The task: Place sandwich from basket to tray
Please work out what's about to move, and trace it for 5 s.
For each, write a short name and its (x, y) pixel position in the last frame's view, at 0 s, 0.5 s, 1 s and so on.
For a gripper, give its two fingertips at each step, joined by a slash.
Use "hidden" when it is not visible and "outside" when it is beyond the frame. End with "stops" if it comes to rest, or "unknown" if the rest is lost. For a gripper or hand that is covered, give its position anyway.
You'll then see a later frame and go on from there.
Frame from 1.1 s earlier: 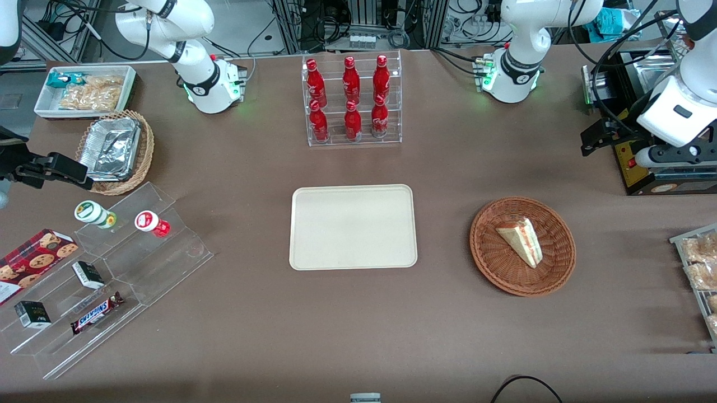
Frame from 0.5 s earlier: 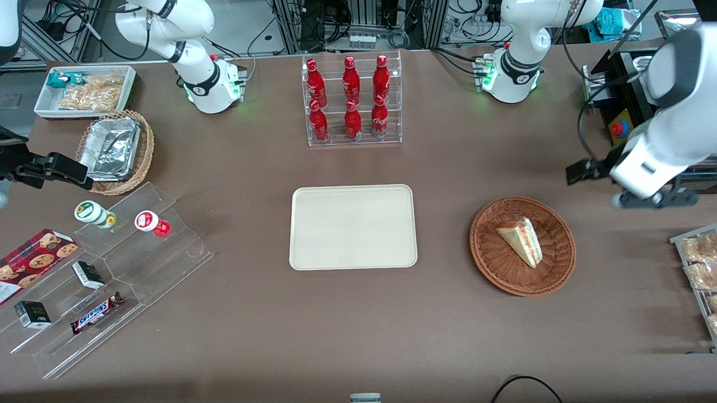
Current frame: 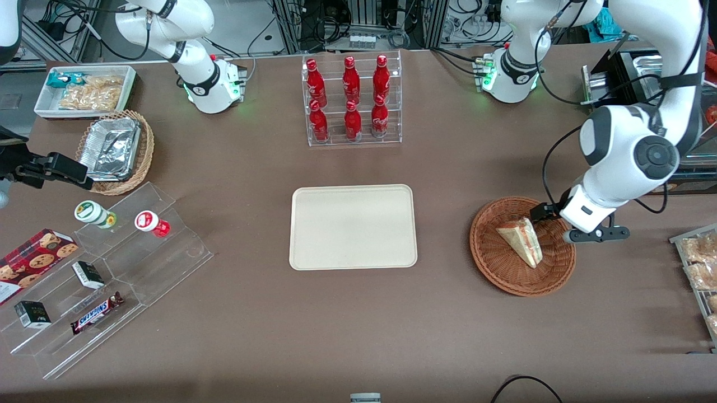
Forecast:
triangular sandwich: (521, 240) (521, 240) (521, 240) (522, 243) (509, 239) (462, 247) (409, 238) (360, 228) (358, 230) stops
gripper: (535, 221)/(569, 218) (518, 235)/(539, 215) (514, 240)/(529, 217) (515, 237)/(520, 228) (507, 224)/(512, 222) (462, 230)/(467, 229) (394, 224)/(399, 223) (359, 212)/(363, 211) (353, 220)/(357, 218) (346, 220)/(359, 217) (350, 218)/(382, 209)

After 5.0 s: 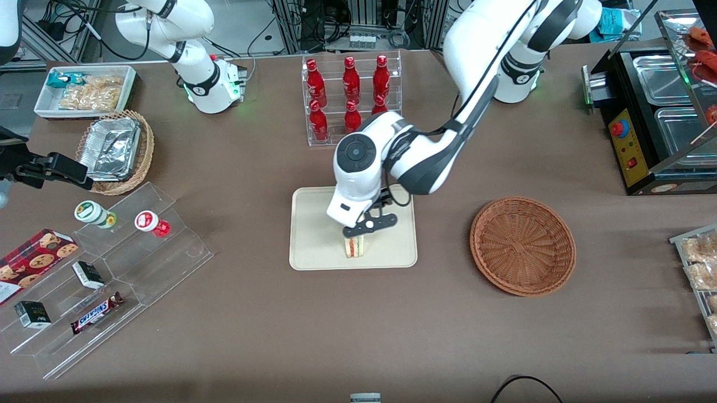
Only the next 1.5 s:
gripper: (346, 218)/(377, 209) (414, 217)/(447, 205) (486, 203)/(522, 196) (540, 175)/(580, 170)

